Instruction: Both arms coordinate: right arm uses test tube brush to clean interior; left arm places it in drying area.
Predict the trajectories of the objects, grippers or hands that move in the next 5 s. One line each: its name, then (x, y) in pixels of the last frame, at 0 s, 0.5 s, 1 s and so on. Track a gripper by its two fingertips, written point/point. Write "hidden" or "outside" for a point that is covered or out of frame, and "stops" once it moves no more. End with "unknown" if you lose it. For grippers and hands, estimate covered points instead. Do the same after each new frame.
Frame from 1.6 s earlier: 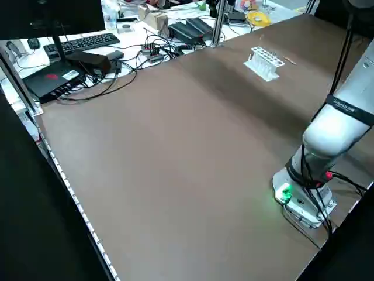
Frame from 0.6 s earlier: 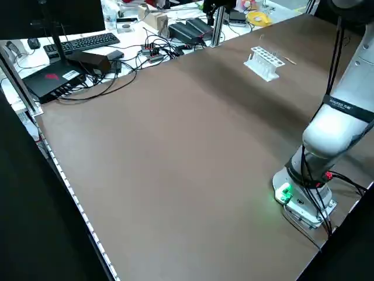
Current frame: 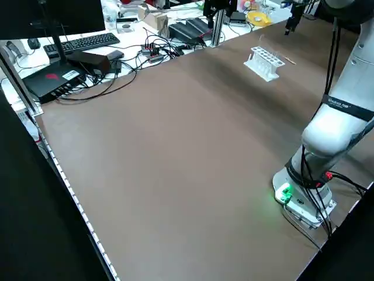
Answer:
test tube brush: (285, 57) (285, 57) (285, 57) (285, 57) (285, 57) (285, 57) (288, 55) (292, 47) (293, 40) (289, 38) (285, 35)
right gripper: (286, 35)/(293, 31) (282, 41)/(289, 38) (279, 47)/(285, 45) (276, 53)/(281, 51) (277, 55)/(281, 52) (278, 55)/(281, 54) (280, 54)/(282, 52) (284, 47)/(286, 45) (287, 41)/(289, 40) (283, 37)/(286, 37) (280, 33)/(282, 32)

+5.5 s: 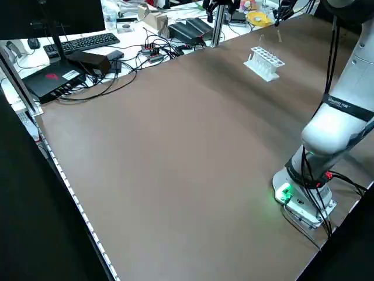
test tube brush: (278, 30) (276, 25) (274, 20) (272, 18) (270, 16) (269, 19) (268, 21) (268, 23) (268, 23) stops
right gripper: (275, 26)/(278, 25) (274, 18)/(277, 18) (273, 11)/(276, 11) (273, 8)/(275, 8) (273, 6)/(275, 6) (272, 9)/(274, 8) (271, 11)/(273, 10) (271, 12)/(273, 12) stops

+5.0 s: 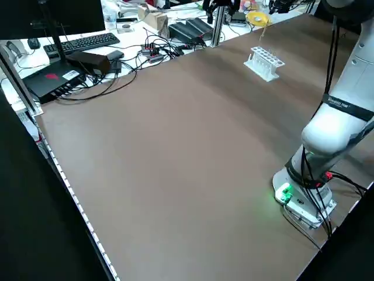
test tube brush: (266, 26) (266, 28) (265, 31) (264, 34) (263, 36) (263, 39) (264, 35) (265, 31) (267, 26) (269, 22) (273, 22)
right gripper: (269, 14)/(272, 13) (269, 18)/(271, 17) (268, 21)/(270, 20) (267, 24)/(269, 23) (266, 27)/(268, 26) (265, 30)/(267, 29) (266, 26)/(269, 25) (268, 20)/(271, 19) (270, 14)/(272, 13) (272, 10)/(274, 10) (273, 14)/(275, 13)

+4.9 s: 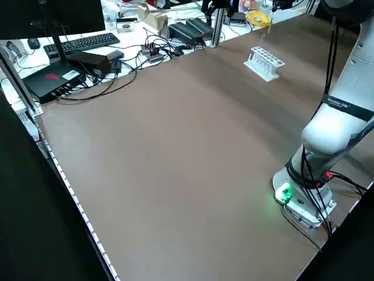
test tube brush: (272, 20) (277, 26) (282, 30) (283, 35) (284, 40) (284, 46) (284, 50) (284, 55) (283, 60) stops
right gripper: (272, 12)/(275, 11) (275, 19)/(277, 18) (277, 25)/(279, 24) (277, 31)/(279, 30) (277, 37)/(279, 35) (277, 43)/(279, 42) (277, 49)/(280, 47) (277, 53)/(280, 51) (276, 57)/(280, 56) (282, 42)/(288, 42) (286, 29)/(295, 30)

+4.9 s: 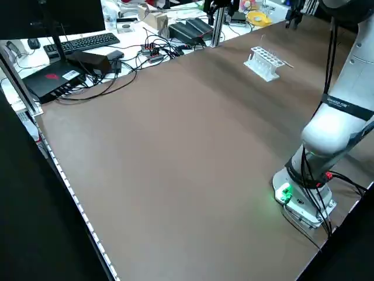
left gripper: (211, 25)/(231, 16) (215, 28)/(234, 20) (219, 31)/(237, 24) (225, 35)/(242, 27) (237, 40)/(254, 33) (245, 43)/(261, 36) (249, 43)/(265, 38) (253, 44)/(269, 39) (255, 44)/(269, 40) stops

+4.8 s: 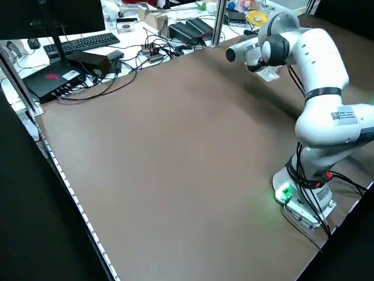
left gripper: (257, 44)/(269, 40) (258, 43)/(266, 41) (259, 43)/(264, 42) (259, 44)/(264, 43) (259, 43)/(264, 42) (259, 41)/(263, 40) (259, 36)/(264, 35) (262, 25)/(267, 24) (263, 17)/(268, 15) (262, 13)/(267, 11) (259, 9)/(263, 7)

